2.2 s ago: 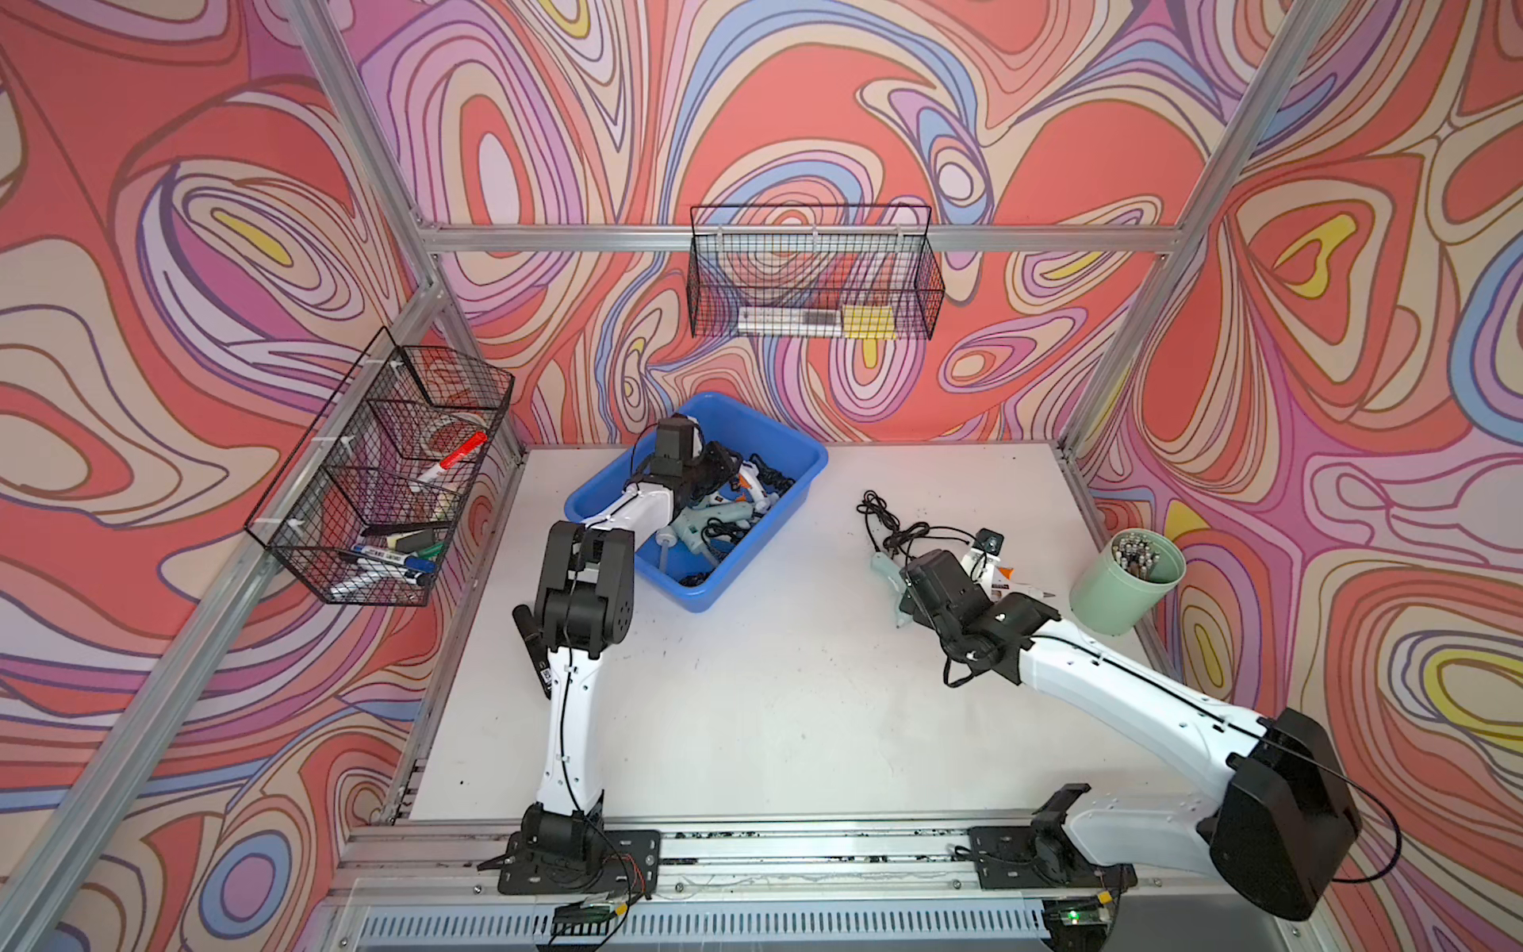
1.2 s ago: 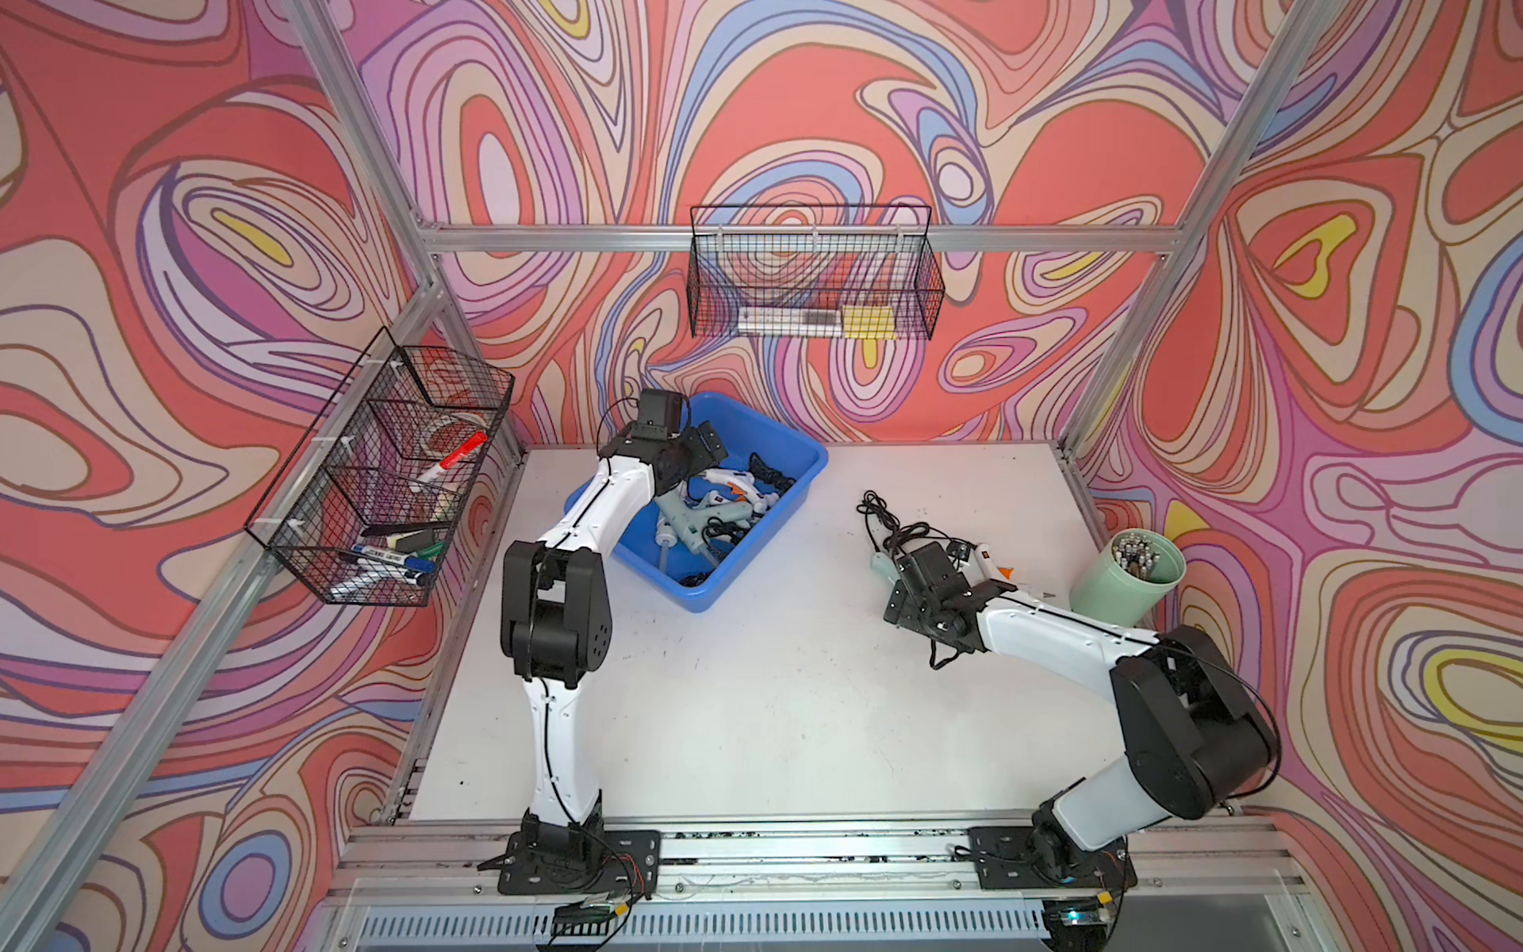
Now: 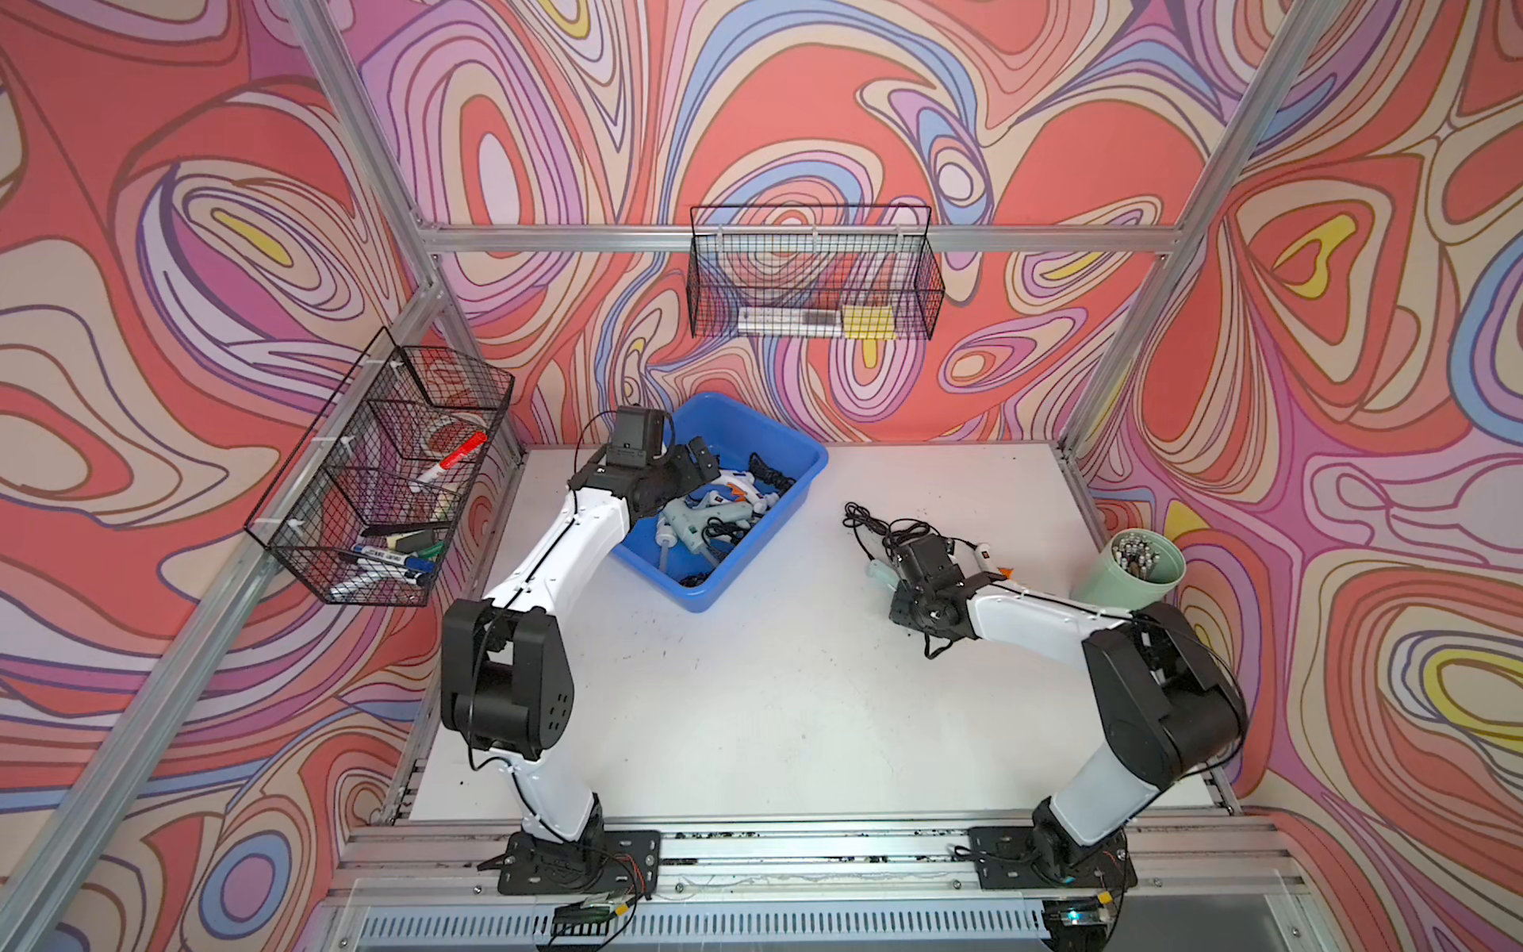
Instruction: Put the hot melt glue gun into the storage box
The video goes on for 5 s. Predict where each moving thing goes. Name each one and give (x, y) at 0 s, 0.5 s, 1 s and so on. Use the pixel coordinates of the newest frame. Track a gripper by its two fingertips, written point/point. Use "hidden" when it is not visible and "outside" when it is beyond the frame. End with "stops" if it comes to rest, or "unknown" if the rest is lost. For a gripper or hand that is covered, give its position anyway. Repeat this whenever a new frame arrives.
mint green glue gun: (897, 590) (897, 574) (897, 569) (893, 569) (899, 560) (911, 488) (805, 434) (746, 426) (744, 450) (738, 469) (738, 474)
robot's left gripper: (669, 488)/(716, 461) (774, 554)/(826, 542) (825, 555)/(872, 541) (858, 547)/(876, 541) (871, 536)/(883, 531) (889, 453)/(902, 450) (774, 408)/(788, 403) (713, 401)/(725, 395) (719, 428)/(729, 421) (713, 454)/(722, 447) (699, 473)/(719, 456)
robot's right gripper: (902, 607)/(922, 613) (889, 591)/(907, 600) (879, 582)/(896, 591) (872, 582)/(890, 590) (880, 573)/(900, 582) (907, 550)/(958, 570) (926, 563)/(981, 585) (926, 566)/(981, 588) (953, 563)/(1013, 588) (994, 570)/(1061, 602) (1004, 574)/(1066, 609)

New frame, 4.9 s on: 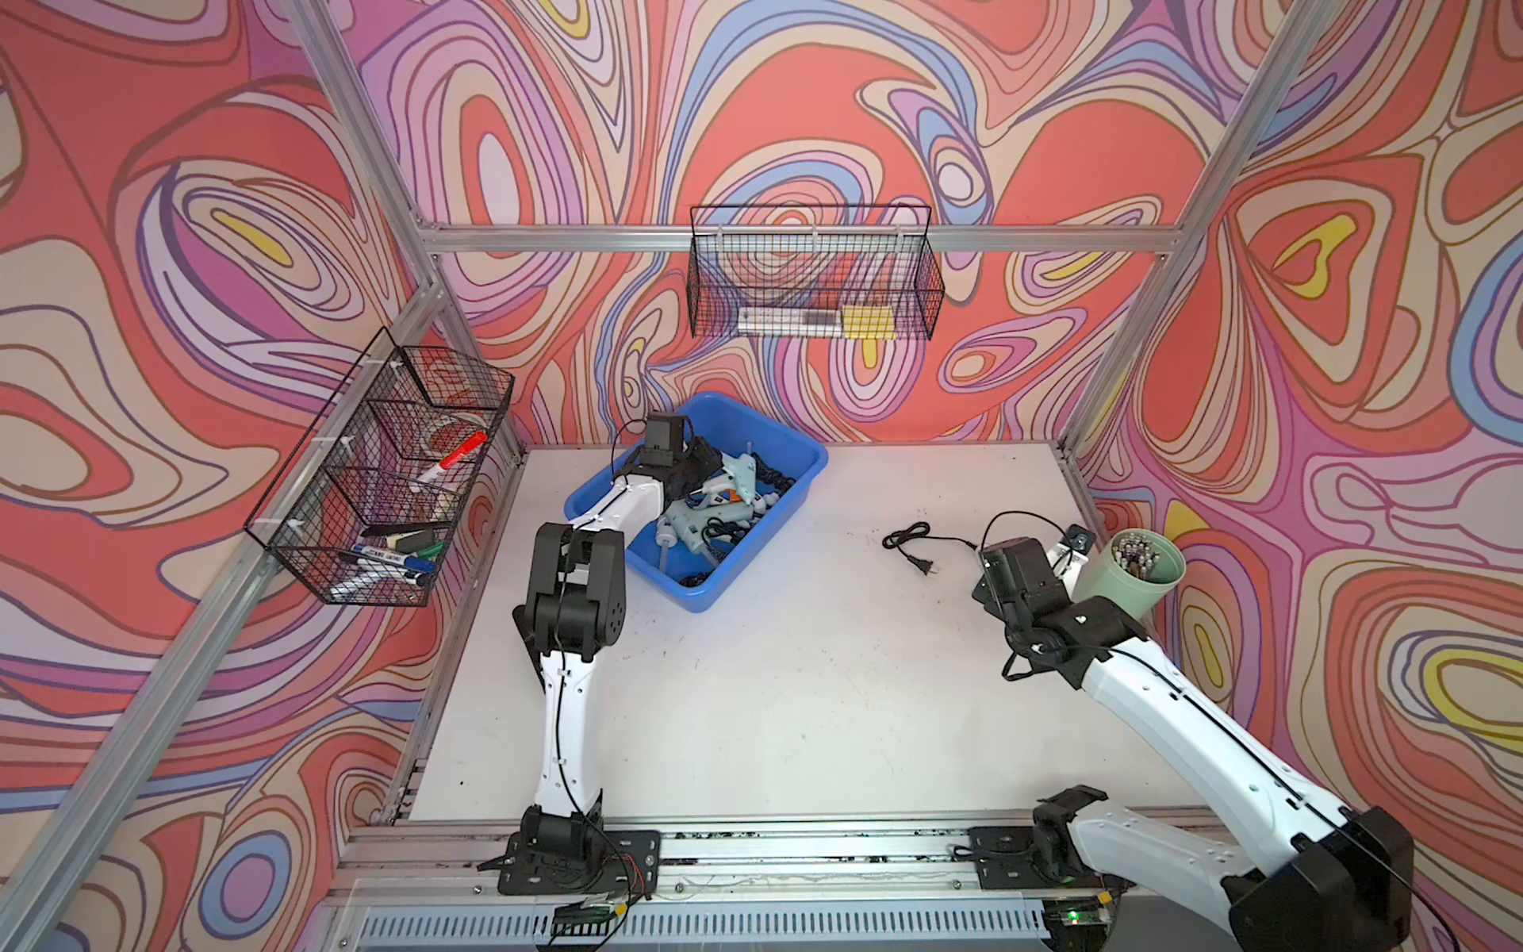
white glue gun with orange trigger: hidden (999, 581) (999, 581) (999, 581) (999, 581) (1003, 581) (1004, 581) (1004, 583) (990, 574) (971, 563) (953, 552)
robot's left gripper: (703, 467)/(720, 452) (670, 457)/(707, 429) (660, 477)/(702, 449) (656, 476)/(702, 450) (658, 484)/(704, 458) (658, 479)/(704, 453) (660, 480)/(705, 453) (664, 480)/(708, 452) (667, 481)/(710, 452) (683, 479)/(726, 457) (749, 466)/(784, 462)
robot's right gripper: (1003, 575)/(1066, 609) (1012, 570)/(1067, 607) (1036, 586)/(1085, 630) (1048, 597)/(1091, 644) (1028, 584)/(1065, 621) (981, 543)/(1019, 562) (966, 553)/(997, 559) (967, 561)/(993, 562) (960, 561)/(969, 561) (951, 552)/(961, 551) (928, 525)/(939, 523)

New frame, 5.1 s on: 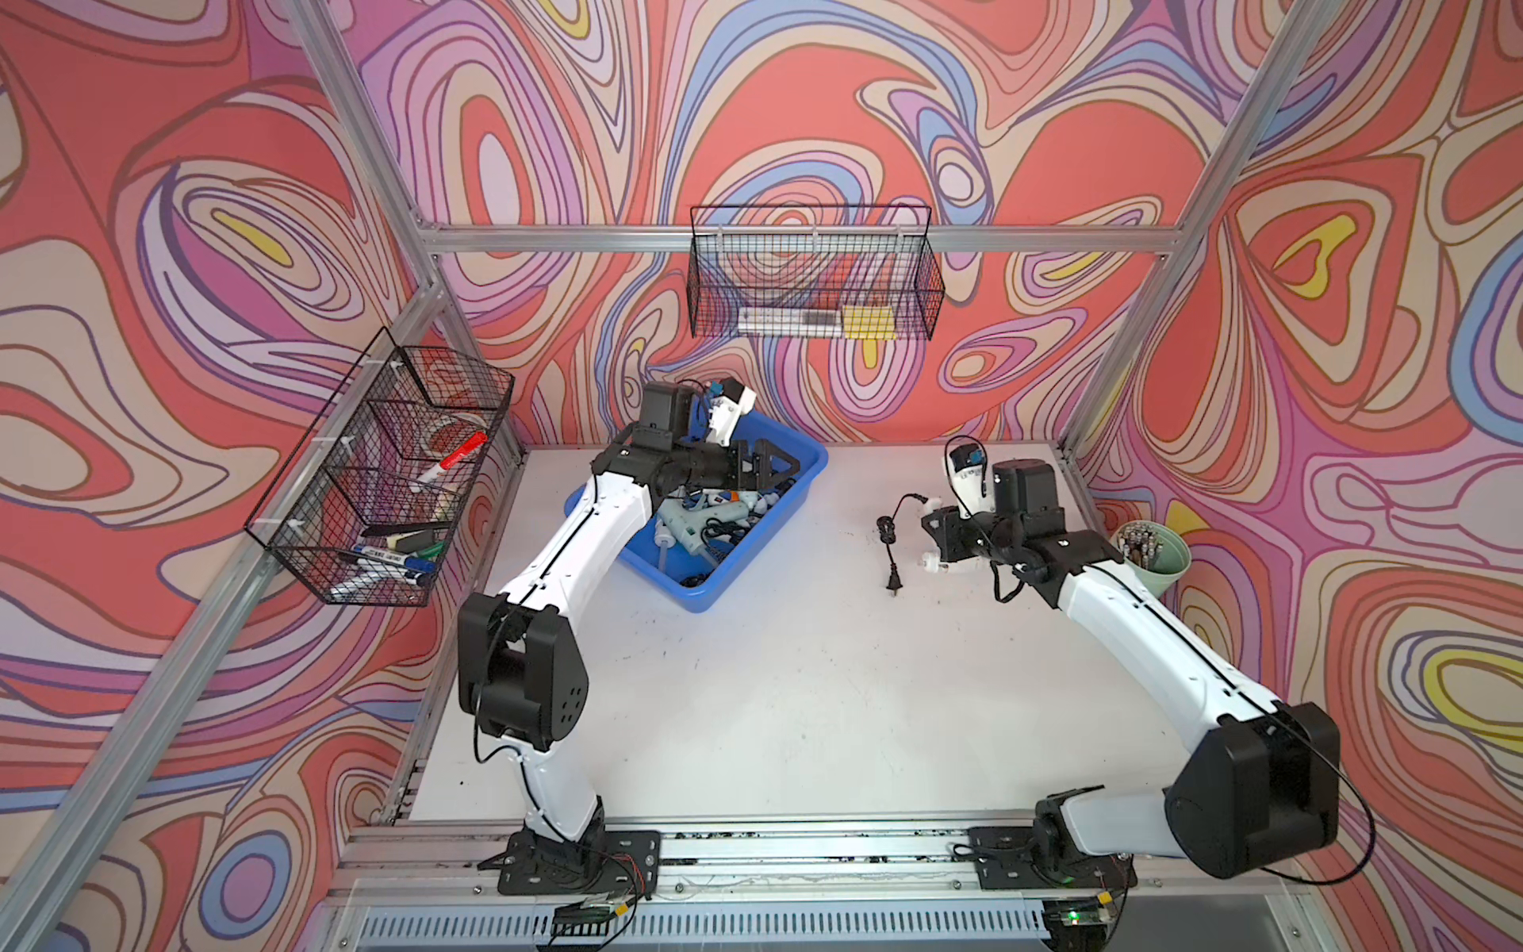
white glue gun with orange trigger: (949, 550) (934, 535) (919, 534) (907, 539) (898, 544) (895, 545) (893, 543) (885, 520) (840, 461) (762, 416) (750, 446)
robot's left gripper: (765, 468)/(798, 467) (821, 474)/(845, 478) (862, 478)/(885, 488) (868, 490)/(888, 494) (874, 503)/(886, 505) (875, 509)/(886, 510) (878, 511)/(885, 512) (869, 498)/(879, 498) (805, 418)/(815, 416) (719, 397)/(729, 392) (723, 436)/(733, 431)
robot's right gripper: (926, 521)/(937, 518) (915, 508)/(925, 502) (898, 512)/(908, 506) (885, 513)/(895, 505) (874, 518)/(883, 510) (873, 522)/(883, 514) (872, 524)/(882, 516) (863, 526)/(903, 496) (897, 511)/(960, 481) (929, 508)/(999, 495) (934, 515)/(1004, 508)

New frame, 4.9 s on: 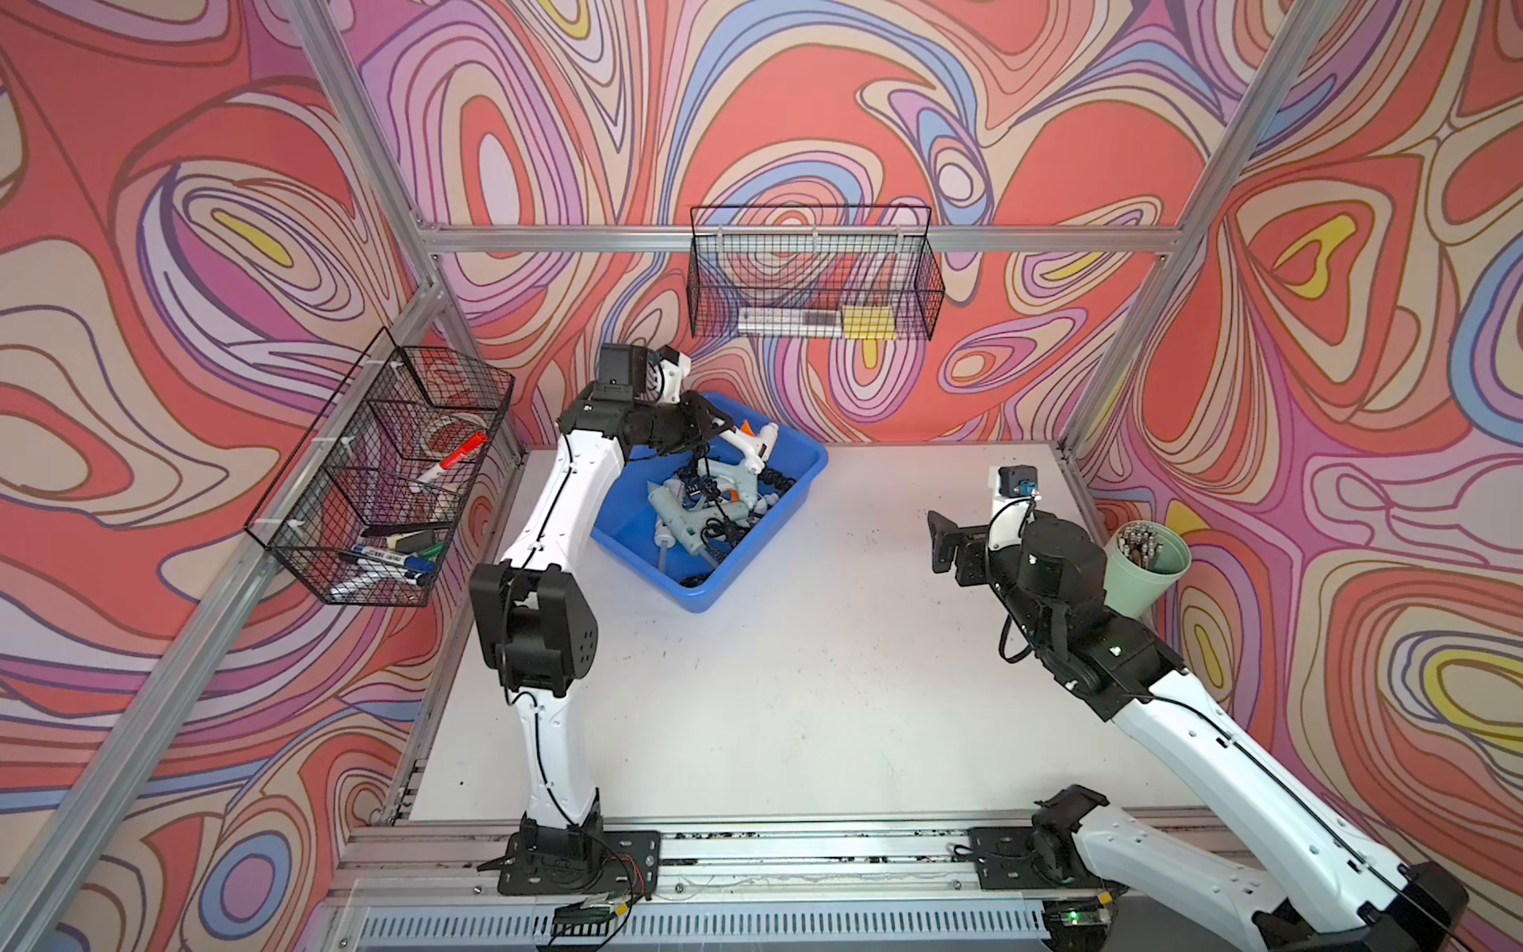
white glue gun with orange trigger: (752, 443) (740, 464) (732, 471) stops
robot's left gripper: (722, 427)/(731, 422) (715, 448)/(724, 443) (703, 459)/(718, 452) (661, 476)/(707, 462) (612, 479)/(669, 468) (580, 528)/(642, 514) (583, 594)/(646, 593) (592, 590)/(653, 598) (602, 589)/(659, 596) (590, 572)/(647, 574) (589, 573)/(647, 574)
robot's right gripper: (933, 515)/(1003, 507) (937, 520)/(1006, 514) (932, 530)/(1000, 525) (935, 533)/(1003, 532) (946, 533)/(1015, 534) (962, 558)/(1032, 563) (979, 592)/(1049, 599) (970, 587)/(1038, 590) (978, 563)/(1044, 567) (962, 562)/(1024, 561) (947, 562)/(1003, 557)

